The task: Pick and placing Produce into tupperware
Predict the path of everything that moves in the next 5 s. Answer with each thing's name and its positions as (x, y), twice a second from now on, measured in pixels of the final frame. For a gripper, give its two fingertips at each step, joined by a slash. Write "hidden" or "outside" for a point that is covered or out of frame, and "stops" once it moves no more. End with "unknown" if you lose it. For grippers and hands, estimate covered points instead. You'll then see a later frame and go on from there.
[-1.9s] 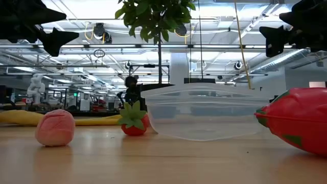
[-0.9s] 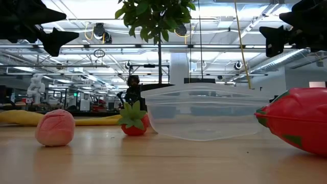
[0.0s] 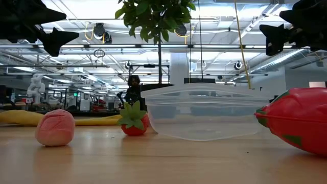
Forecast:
clear plastic container: (205, 111) (205, 111) (205, 111) (205, 111) (205, 111) (205, 111) (205, 111) (205, 111) (203, 111) (194, 111) (194, 111)
robot's left gripper: (80, 35)/(67, 17) (81, 31)/(70, 13) outside (65, 32)/(54, 12) (74, 48)/(62, 25) (81, 72)/(77, 59) (83, 80)/(98, 68) (113, 83)/(129, 66) (128, 109)/(148, 99) (132, 107)/(151, 96) (136, 94)/(154, 82)
robot's right gripper: (277, 22)/(259, 34) outside outside outside outside outside outside outside outside outside outside

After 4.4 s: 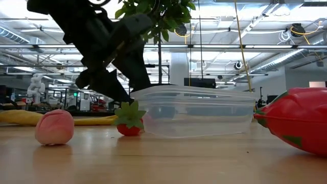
robot's left gripper: (133, 106)/(152, 95) (134, 102)/(153, 91) (130, 99)/(149, 91) (131, 105)/(149, 98) (133, 111)/(151, 104) (133, 111)/(151, 105) (134, 116)/(152, 110) (135, 117)/(152, 112) (135, 118)/(152, 114) (140, 116)/(152, 113) (140, 129)/(150, 127)

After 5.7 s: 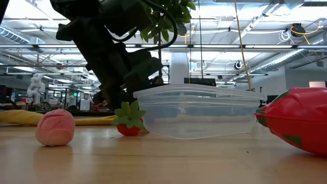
pink toy peach: hidden hidden hidden (132, 72) (135, 36) (150, 0) hidden (176, 58) (176, 68) (177, 84) (178, 100)
robot's left gripper: (142, 127)/(152, 125) (143, 127)/(151, 125) (144, 118)/(151, 116) (133, 90)/(139, 87) (136, 44)/(141, 31) outside outside (174, 46)/(185, 37) (168, 82)/(179, 79) (172, 103)/(183, 103) (173, 109)/(184, 109)

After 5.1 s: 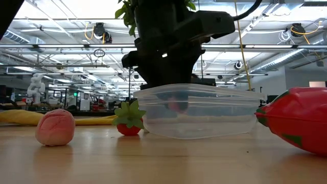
pink toy peach: (178, 103) (178, 103) (177, 105) (172, 111) (173, 111) (173, 111) (173, 111) (173, 111) (174, 118) stops
robot's left gripper: (173, 108)/(184, 109) (173, 108)/(184, 109) (173, 108)/(185, 108) (165, 116)/(176, 118) (167, 116)/(179, 117) (167, 116)/(178, 118) (167, 116)/(178, 118) (168, 116)/(179, 117) (169, 116)/(186, 117) (175, 104)/(196, 102) (167, 37)/(185, 19)

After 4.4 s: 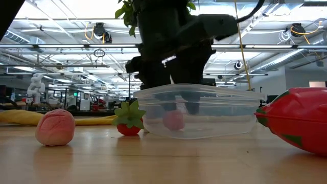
robot's left gripper: (173, 112)/(196, 112) (176, 53)/(196, 38) (94, 25)/outside (60, 67)/(61, 54) (35, 80)/(33, 74) (34, 99)/(34, 101) (47, 125)/(49, 136) (62, 129)/(66, 139) (55, 130)/(57, 140) (54, 130)/(55, 141) (53, 131)/(54, 141)

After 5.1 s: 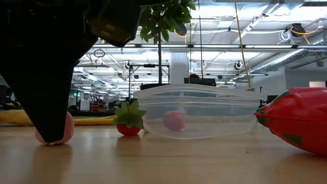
pink toy peach: (55, 128) (55, 128) (55, 128) (55, 127) (56, 126) (57, 124) (58, 122) (45, 107) (7, 119) hidden hidden
robot's left gripper: (53, 130)/(54, 141) (53, 132)/(53, 137) (53, 131)/(54, 138) (55, 131)/(56, 138) (56, 131)/(56, 137) (56, 131)/(56, 137) (57, 130)/(57, 136) (79, 79)/(82, 73) (149, 55)/(157, 44) (85, 54)/(88, 48) outside

